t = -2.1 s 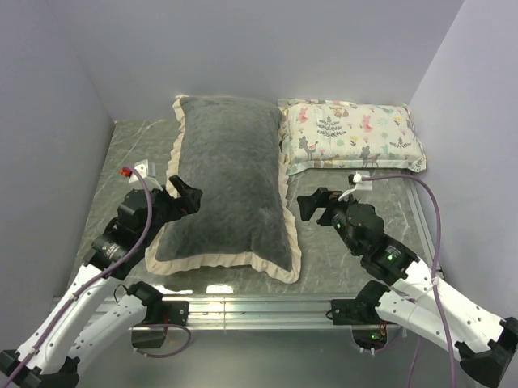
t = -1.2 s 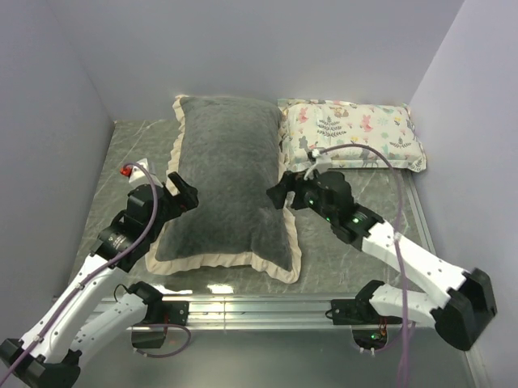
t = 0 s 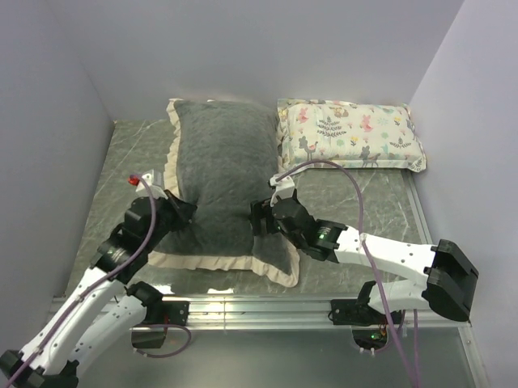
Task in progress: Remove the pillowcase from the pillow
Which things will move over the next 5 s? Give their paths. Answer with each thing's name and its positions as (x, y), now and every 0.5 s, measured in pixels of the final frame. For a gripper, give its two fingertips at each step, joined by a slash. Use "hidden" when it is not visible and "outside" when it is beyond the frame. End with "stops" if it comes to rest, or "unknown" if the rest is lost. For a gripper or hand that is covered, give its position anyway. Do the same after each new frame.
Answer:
grey and white ruffled pillowcase: (226, 189) (214, 191) (225, 179) (236, 175) (257, 170) (271, 155) (276, 154) (281, 157) (285, 160) (285, 176) (283, 197)
robot's left gripper: (195, 205)/(195, 205) (194, 180)/(194, 180) (226, 169)/(226, 169) (233, 166)/(233, 166) (215, 131)/(240, 131) (184, 149)/(210, 138) (193, 167)/(207, 157) (213, 157)/(217, 154) (213, 147)/(213, 147) (253, 161)/(253, 161) (271, 172)/(285, 169)
robot's right gripper: (250, 216)/(275, 207) (241, 210)/(267, 195) (221, 242)/(247, 215) (233, 214)/(249, 203) (283, 180)/(283, 180) (315, 151)/(316, 151) (322, 149)/(323, 149) (325, 148)/(327, 148) (343, 135)/(345, 135) (361, 154)/(363, 154) (328, 157)/(357, 165)

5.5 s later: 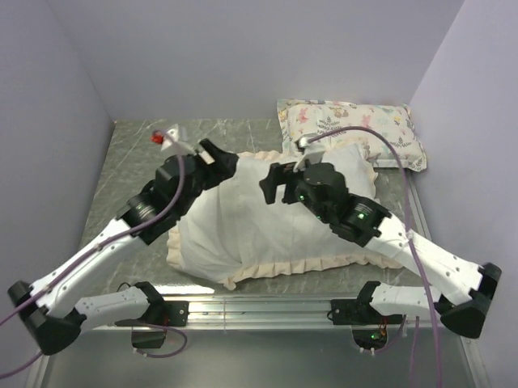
grey and white ruffled pillowcase: (280, 218) (280, 218) (284, 215) (290, 210) (295, 211) (299, 211) (302, 211) (302, 208) (303, 207) (304, 206) (307, 204)
white inner pillow: hidden hidden hidden hidden (295, 205) (299, 206) (302, 205) (304, 203) (305, 202) (307, 201) (312, 199)
robot's left gripper: (216, 166)/(238, 156) (203, 214)/(218, 206) (202, 215)/(202, 215) (198, 216)/(198, 216) (208, 229)/(208, 229) (208, 230)/(208, 230) (206, 233)/(206, 233) (203, 233)/(218, 224) (209, 229)/(225, 219) (216, 230)/(216, 230) (210, 254)/(211, 254)
robot's right gripper: (260, 182)/(288, 176) (224, 215)/(249, 200) (230, 207)/(231, 206) (276, 185)/(276, 185) (259, 197)/(275, 193) (213, 224)/(237, 210) (229, 229)/(229, 229) (230, 211)/(230, 211) (230, 207)/(230, 207) (226, 204)/(226, 204) (244, 177)/(244, 177)

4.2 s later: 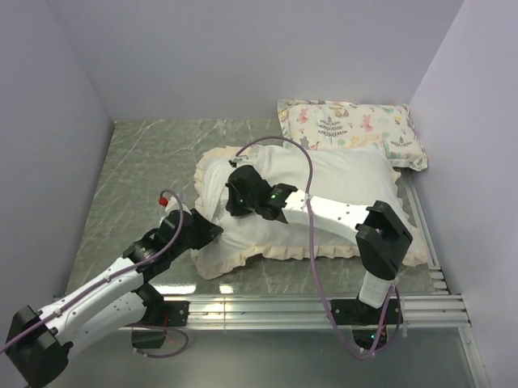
grey and white ruffled pillowcase: (303, 207) (304, 206) (309, 203) (311, 213) (312, 215) (314, 213) (317, 212) (318, 221) stops
white inner pillow: (305, 202) (308, 200) (314, 197) (319, 206) (320, 208) (320, 208) (320, 209) (321, 217) stops
robot's left gripper: (218, 231)/(221, 228) (214, 236)/(216, 235) (211, 255)/(212, 254) (215, 223)/(230, 215) (227, 223)/(235, 220) (213, 202)/(213, 202) (215, 197)/(215, 197) (195, 183)/(206, 173) (211, 197)/(230, 192) (206, 193)/(207, 193) (206, 191)/(211, 188)
robot's right gripper: (229, 206)/(229, 206) (229, 202)/(229, 202) (244, 180)/(244, 180) (250, 216)/(250, 216) (250, 215)/(250, 215) (256, 223)/(256, 223) (266, 239)/(266, 239) (259, 250)/(259, 250) (257, 246)/(257, 246) (259, 246)/(259, 246) (266, 243)/(266, 243)

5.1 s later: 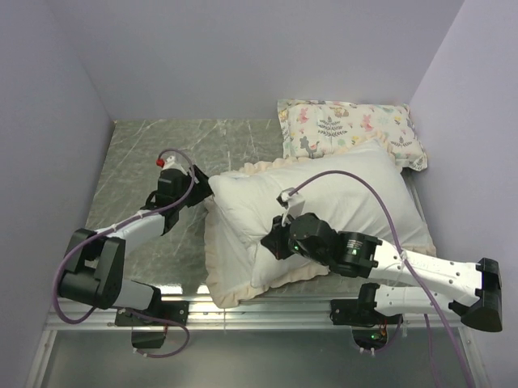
grey and white ruffled pillowcase: (316, 219) (304, 213) (297, 207) (294, 204) (294, 204) (294, 206) (306, 205) (312, 203) (308, 207) (306, 211) (308, 214)
white inner pillow: (318, 213) (305, 202) (296, 195) (294, 192) (293, 193) (290, 195) (281, 188) (268, 181) (269, 193) (267, 203) (265, 208)
robot's left gripper: (203, 192)/(217, 184) (190, 176)/(208, 166) (208, 197)/(225, 192) (215, 197)/(232, 193) (218, 195)/(219, 195) (211, 199)/(212, 198) (206, 191)/(207, 190) (185, 172)/(186, 172) (189, 190)/(190, 189) (177, 224)/(192, 213) (158, 192)/(180, 175)
robot's right gripper: (263, 240)/(263, 240) (243, 203)/(243, 203) (218, 177)/(218, 177) (214, 177)/(214, 177) (212, 175)/(230, 172) (273, 195)/(297, 193) (315, 188)/(315, 188) (333, 180)/(333, 180) (302, 179)/(323, 178) (256, 152)/(280, 147) (260, 170)/(260, 170)

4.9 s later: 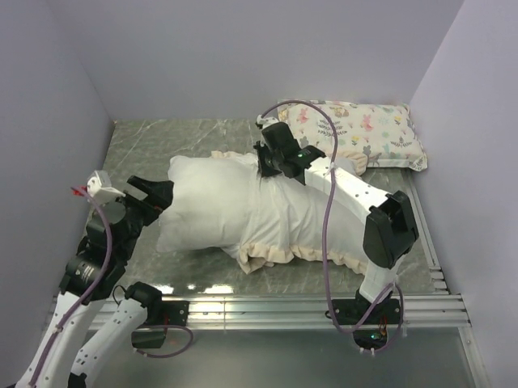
grey and white ruffled pillowcase: (308, 213) (312, 217) (303, 211) (300, 207) (300, 207) (298, 210) (296, 215) (295, 215) (295, 213) (304, 195) (306, 204)
white inner pillow: (264, 208) (272, 207) (263, 200) (259, 199) (260, 201) (262, 204) (262, 207) (265, 208) (266, 207) (276, 188) (282, 200)
robot's left gripper: (152, 199)/(172, 182) (200, 184)/(224, 175) (215, 176)/(215, 176) (175, 179)/(175, 179) (163, 185)/(178, 171) (196, 175)/(221, 164) (216, 176)/(216, 176) (218, 178)/(218, 178) (219, 180)/(219, 180) (218, 172)/(218, 172) (215, 184)/(215, 184)
robot's right gripper: (259, 170)/(259, 170) (272, 157)/(272, 157) (289, 158)/(289, 158) (306, 159)/(306, 159) (289, 168)/(289, 168) (272, 182)/(272, 182) (263, 186)/(264, 186) (242, 141)/(267, 136) (239, 162)/(252, 159) (246, 135)/(246, 135) (247, 182)/(247, 182)

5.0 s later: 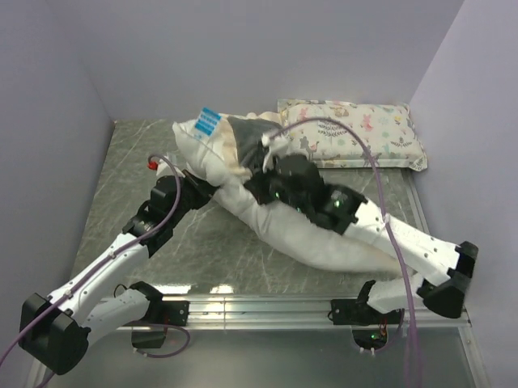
grey and white ruffled pillowcase: (306, 205) (289, 199) (275, 198) (291, 216) (290, 212) (288, 210) (290, 211) (296, 211) (297, 211) (300, 212) (315, 213)
white inner pillow: (282, 200) (262, 199) (245, 202) (266, 208) (261, 207) (259, 206) (262, 205) (268, 204) stops
robot's left gripper: (215, 184)/(215, 184) (193, 217)/(193, 217) (189, 220)/(189, 220) (194, 223)/(207, 213) (171, 189)/(189, 174) (168, 186)/(186, 169) (185, 187)/(201, 172) (192, 187)/(208, 172) stops
robot's right gripper: (247, 182)/(247, 182) (221, 229)/(221, 229) (225, 193)/(225, 193) (235, 240)/(235, 240) (235, 247)/(242, 245) (231, 217)/(256, 210) (254, 196)/(254, 196) (276, 197)/(276, 197) (251, 195)/(269, 192) (227, 198)/(242, 194) (275, 192)/(275, 192)

